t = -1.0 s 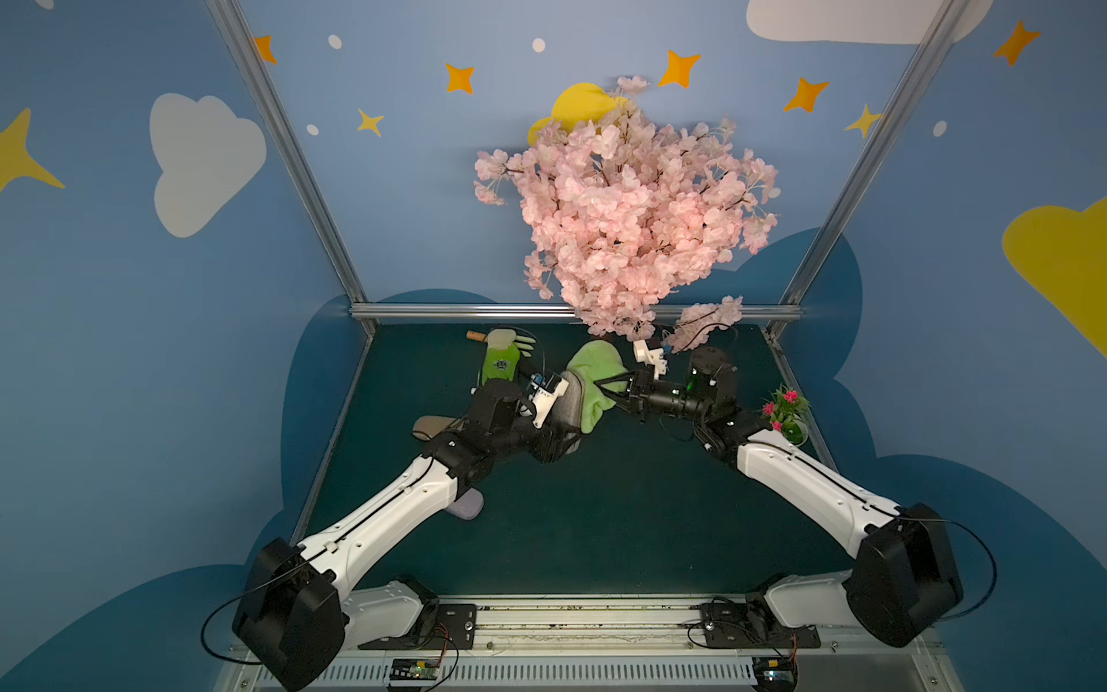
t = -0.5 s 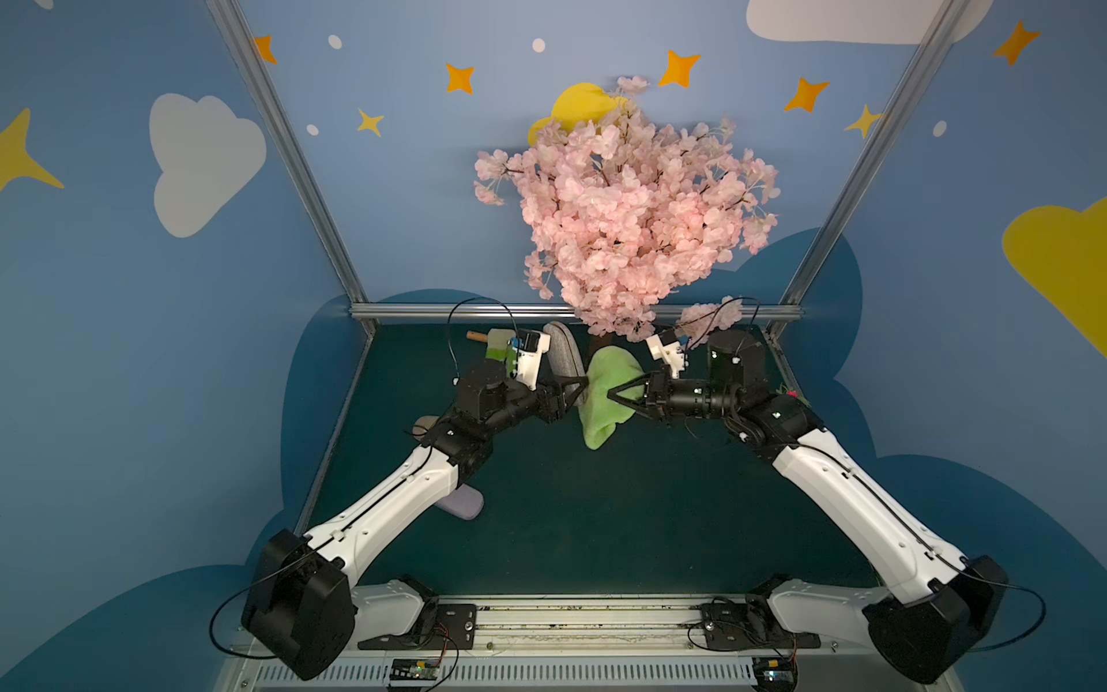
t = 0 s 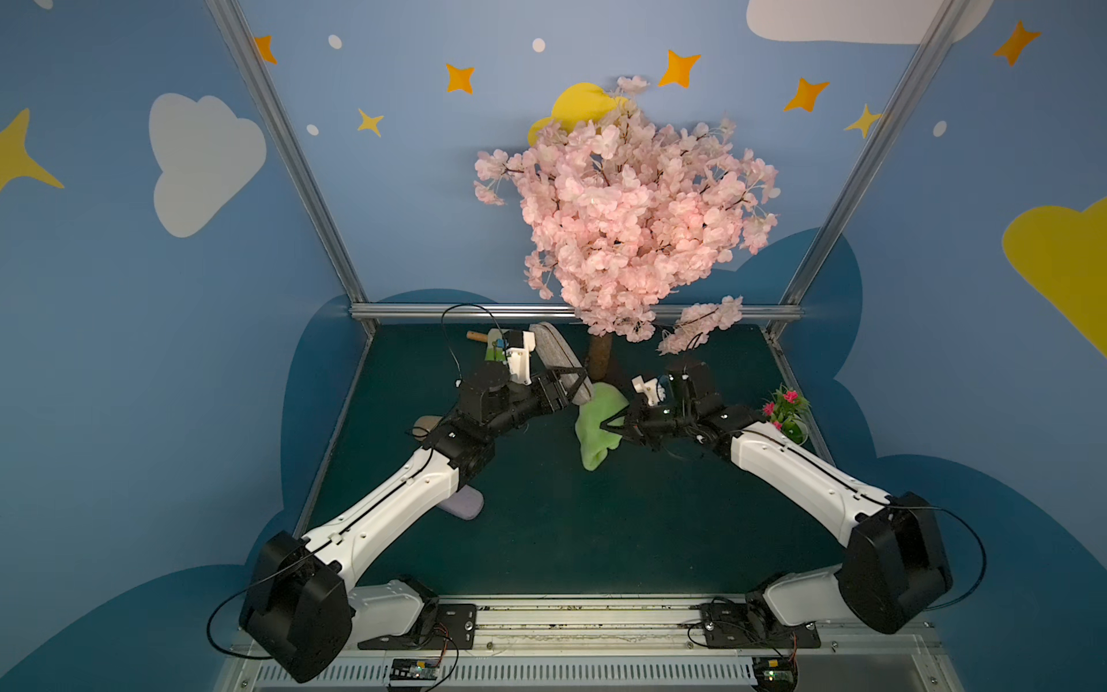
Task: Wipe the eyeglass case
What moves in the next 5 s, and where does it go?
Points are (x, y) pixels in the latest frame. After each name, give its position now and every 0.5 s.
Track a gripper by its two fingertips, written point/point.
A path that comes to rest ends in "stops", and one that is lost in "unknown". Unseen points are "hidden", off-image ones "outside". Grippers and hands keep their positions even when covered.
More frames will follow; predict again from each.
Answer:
gray eyeglass case: (562, 363) (569, 367) (552, 383) (536, 431) (551, 455) (569, 464) stops
green cloth: (598, 424) (573, 432) (617, 399) (668, 409) (676, 455) (673, 471) (670, 468) (670, 462) (674, 460) (695, 454) (682, 465)
left gripper: (571, 396)/(581, 370) (576, 401)/(588, 374) (561, 413)/(564, 390) (545, 448)/(530, 433) (561, 464)/(544, 450) (578, 472)/(562, 457) (587, 466)/(573, 451) (611, 456)/(598, 443) (659, 453)/(651, 440) (662, 445)/(654, 434) (602, 437)/(587, 431)
right gripper: (600, 424)/(604, 429) (576, 417)/(579, 422) (620, 389)/(623, 394) (668, 405)/(670, 410) (675, 449)/(678, 454) (669, 461)/(680, 467) (661, 448)/(679, 457) (666, 427)/(678, 439) (674, 423)/(687, 435) (705, 413)/(717, 430) (704, 418)/(712, 437)

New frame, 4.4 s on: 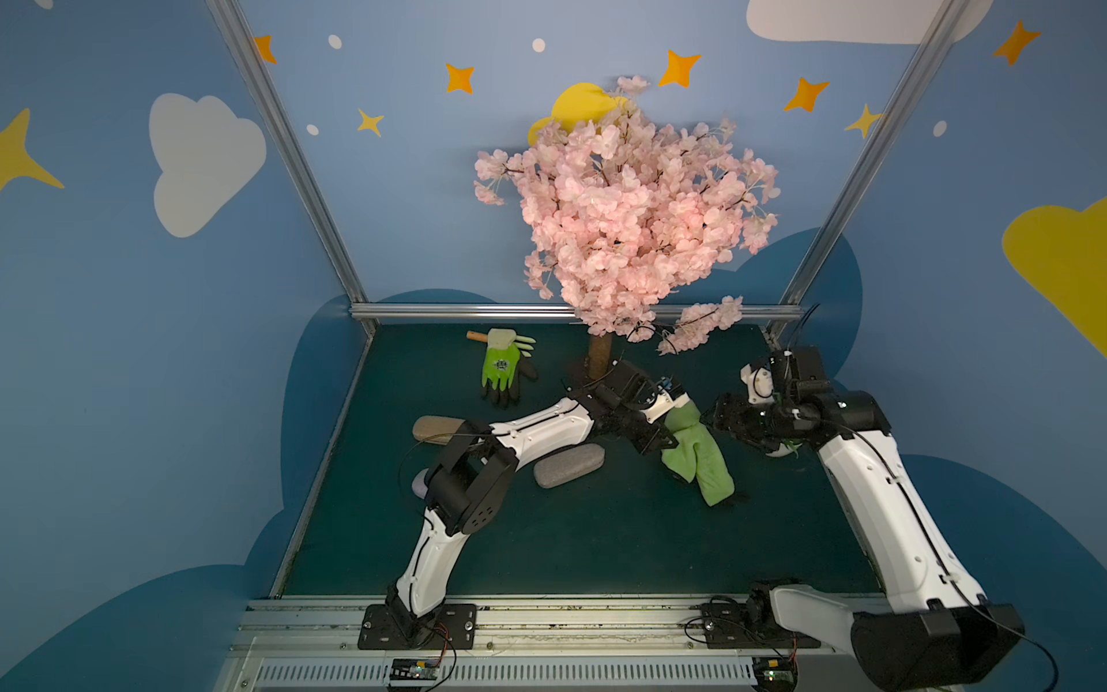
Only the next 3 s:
green cloth: (697, 452) (684, 463) (672, 475) (659, 486) stops
left gripper: (675, 446)/(668, 434) (614, 439)/(601, 431) (553, 431)/(534, 428) (493, 424)/(467, 426) (384, 460)/(408, 453) (465, 432)/(451, 427) (467, 432)/(453, 427)
right gripper: (706, 412)/(718, 429) (705, 417)/(713, 435) (703, 422)/(707, 442) (702, 427)/(702, 448) (709, 434)/(716, 453) stops

